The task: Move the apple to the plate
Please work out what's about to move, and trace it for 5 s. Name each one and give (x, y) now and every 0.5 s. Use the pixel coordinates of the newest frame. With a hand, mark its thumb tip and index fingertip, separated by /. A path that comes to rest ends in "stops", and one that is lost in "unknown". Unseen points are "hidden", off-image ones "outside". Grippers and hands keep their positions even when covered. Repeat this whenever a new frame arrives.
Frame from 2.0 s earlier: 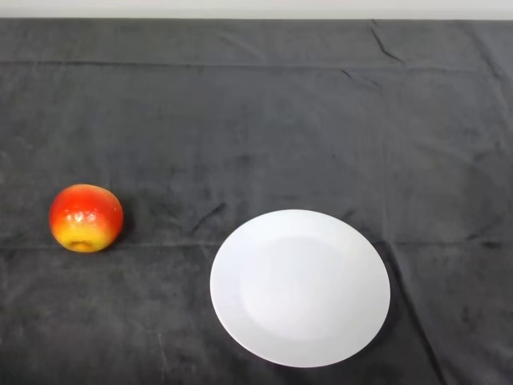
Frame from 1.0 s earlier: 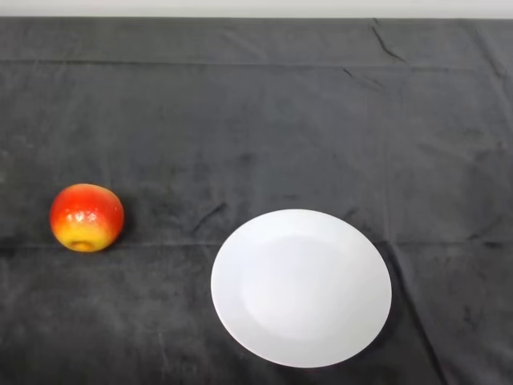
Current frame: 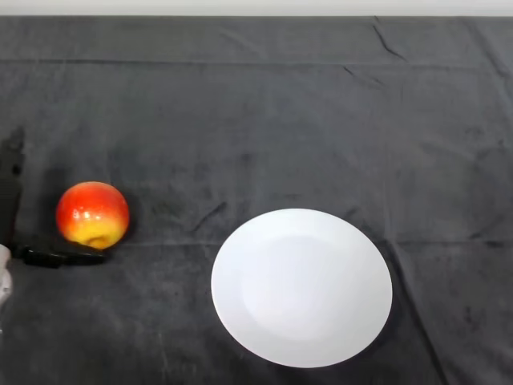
red and yellow apple: (92, 216) (101, 209) (116, 172) (200, 129) (300, 188) (325, 240) (327, 249) (309, 249) (286, 243) (261, 233) (276, 251)
black robot hand: (104, 257)/(20, 130) (128, 245)/(95, 159) (139, 209)/(127, 136) (211, 170)/(215, 89) (302, 232)/(327, 154) (317, 283)/(359, 217) (309, 298)/(372, 192) (270, 290)/(334, 154) (184, 197)/(189, 19) (54, 121)/(16, 0) outside

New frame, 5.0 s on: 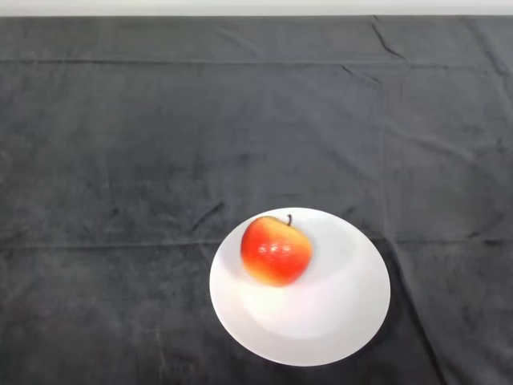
red and yellow apple: (276, 251) (275, 257) (269, 242) (273, 237) (276, 238) (272, 236) (273, 237) stops

